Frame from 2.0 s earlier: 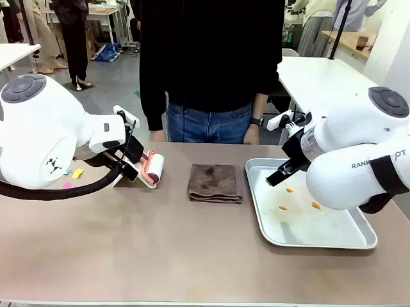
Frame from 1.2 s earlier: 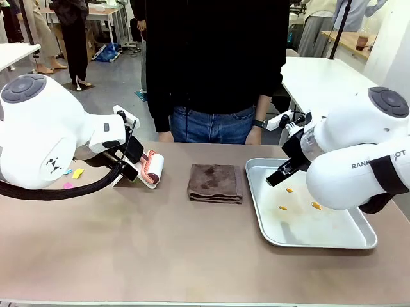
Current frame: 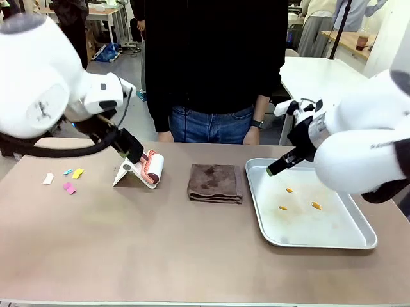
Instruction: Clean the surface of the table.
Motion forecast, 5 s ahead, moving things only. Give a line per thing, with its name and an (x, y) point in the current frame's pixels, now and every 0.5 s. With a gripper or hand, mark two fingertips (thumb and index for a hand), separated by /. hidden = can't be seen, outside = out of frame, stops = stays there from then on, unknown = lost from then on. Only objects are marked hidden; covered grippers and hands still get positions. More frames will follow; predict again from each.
robot's left gripper: (126, 157)/(101, 143) (108, 132)/(73, 120) (125, 121)/(90, 113) (119, 125)/(83, 116) (124, 125)/(88, 119) (81, 90)/(63, 114) (13, 80)/(7, 119) outside/(4, 113) (20, 90)/(34, 129) (14, 87)/(28, 126) (15, 87)/(28, 126)
robot's right gripper: (291, 161)/(268, 172) (290, 137)/(268, 140) (295, 134)/(278, 127) (292, 131)/(274, 126) (293, 132)/(276, 127) (325, 121)/(343, 94) (390, 177)/outside outside outside stops

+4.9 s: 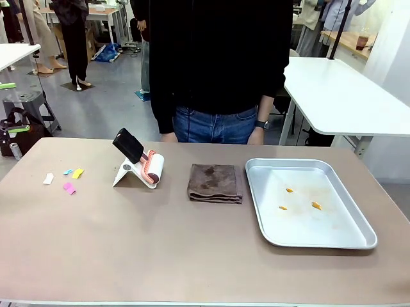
robot's left gripper: (15, 87)/(28, 126) (15, 87)/(28, 126) (18, 84)/(32, 123) (72, 53)/(78, 97) (103, 99)/(91, 118) (110, 108)/(98, 124) (110, 105)/(97, 123) (110, 106)/(97, 124) (107, 107)/(93, 122) (117, 124)/(100, 133) (121, 147)/(101, 148)
robot's right gripper: outside outside outside (404, 145)/outside (340, 111)/(322, 81) (277, 119)/(254, 96) (279, 119)/(256, 96) (279, 119)/(256, 95) (263, 130)/(241, 110) (251, 161)/(229, 150) (244, 174)/(221, 163)

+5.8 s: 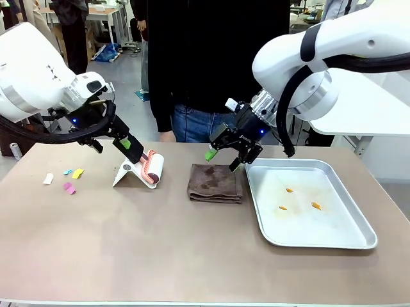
robot's left gripper: (128, 148)/(103, 152) (129, 149)/(104, 152) (130, 154)/(104, 161) (139, 144)/(114, 158) (143, 135)/(121, 151) (142, 139)/(121, 154) (143, 138)/(122, 153) (141, 137)/(121, 151) (142, 137)/(123, 151) stops
robot's right gripper: (230, 170)/(207, 158) (230, 170)/(207, 159) (231, 167)/(208, 156) (231, 181)/(207, 171) (231, 179)/(207, 169) (239, 171)/(213, 170) (246, 173)/(219, 173) (247, 180)/(219, 179) (243, 181)/(216, 179) (242, 185)/(215, 182) (240, 185)/(214, 182)

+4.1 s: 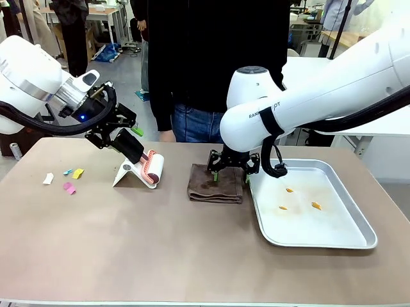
lint roller with black handle: (140, 157) (140, 157) (140, 157) (140, 157) (140, 157) (140, 155) (140, 154) (135, 141) (122, 122) (82, 117) (44, 121)
brown cloth: (215, 184) (215, 184) (215, 184) (215, 184) (215, 184) (216, 184) (216, 184) (219, 176) (223, 158) (255, 147) (326, 141)
hand on the left: (174, 149)/(170, 157) (173, 149)/(169, 157) (172, 149)/(168, 157) (173, 150)/(169, 157) (173, 150)/(169, 157) (173, 150)/(169, 157) (173, 150)/(169, 157) (174, 150)/(170, 157) (176, 150)/(172, 157) (180, 149)/(176, 157) (185, 148)/(181, 156)
robot's left gripper: (142, 136)/(123, 151) (143, 135)/(124, 150) (143, 136)/(124, 150) (142, 140)/(123, 152) (134, 147)/(129, 150) (134, 147)/(129, 150) (134, 147)/(129, 149) (128, 131)/(123, 134) (111, 110)/(107, 115) (68, 106)/(66, 113) (15, 112)/(14, 120)
robot's right gripper: (243, 182)/(216, 179) (241, 186)/(214, 183) (241, 185)/(214, 182) (234, 187)/(218, 186) (229, 187)/(223, 187) (226, 187)/(223, 187) (226, 187)/(223, 187) (225, 177)/(222, 176) (226, 147)/(224, 145) (263, 142)/(264, 139) (345, 134)/(347, 130)

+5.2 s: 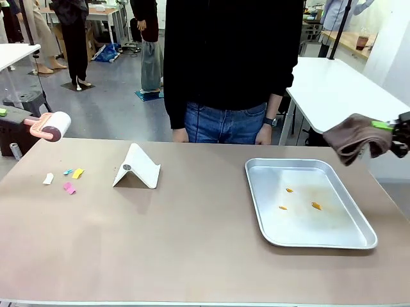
brown cloth: (357, 137) (362, 136) (367, 134) (367, 134) (367, 134) (367, 134) (367, 135) (361, 142) (347, 157) (335, 171) (331, 183)
hand on the left: (186, 148)/(183, 155) (178, 149)/(174, 157) (169, 151)/(165, 159) (169, 152)/(165, 159) stops
hand on the right: (256, 146)/(259, 153) (248, 146)/(252, 153) (241, 145)/(245, 153) (240, 145)/(244, 152) (242, 123)/(243, 131) (258, 129)/(279, 147) stops
robot's left gripper: (3, 113)/(4, 121) (7, 112)/(8, 118) (12, 117)/(12, 123) stops
robot's right gripper: (371, 130)/(373, 126) (381, 127)/(384, 124) (381, 128)/(383, 124) (381, 128)/(383, 124) (381, 128)/(383, 124) (381, 128)/(383, 124) (381, 128)/(383, 124) (371, 133)/(373, 129) (342, 158)/(341, 157) (346, 165)/(344, 165) (344, 178)/(341, 178)

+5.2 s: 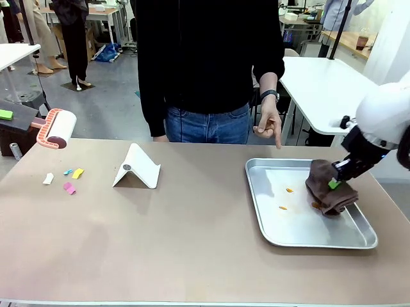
brown cloth: (330, 188) (313, 195) (297, 200) (282, 204) (280, 203) (284, 201) (287, 193) (289, 183) (291, 174) (333, 165) (384, 156)
hand on the left: (167, 154)/(163, 162) (163, 155)/(160, 163) (160, 157)/(157, 164) (158, 158)/(154, 165) (164, 154)/(160, 162) (172, 153)/(168, 161) (175, 153)/(171, 161) (176, 153)/(172, 160) (178, 152)/(174, 160) stops
hand on the right: (258, 131)/(279, 148) (242, 138)/(247, 148) (244, 142)/(250, 150) (247, 146)/(253, 152) (233, 146)/(238, 153) (247, 146)/(251, 153) (251, 146)/(255, 153) stops
robot's right gripper: (335, 186)/(332, 186) (309, 196)/(307, 196) (292, 198)/(289, 198) (270, 208)/(268, 208) (270, 206)/(268, 206) (276, 203)/(273, 203) (288, 197)/(286, 197) (297, 192)/(294, 191) (292, 174)/(290, 173) (335, 156)/(336, 153) (397, 148)/(400, 145)

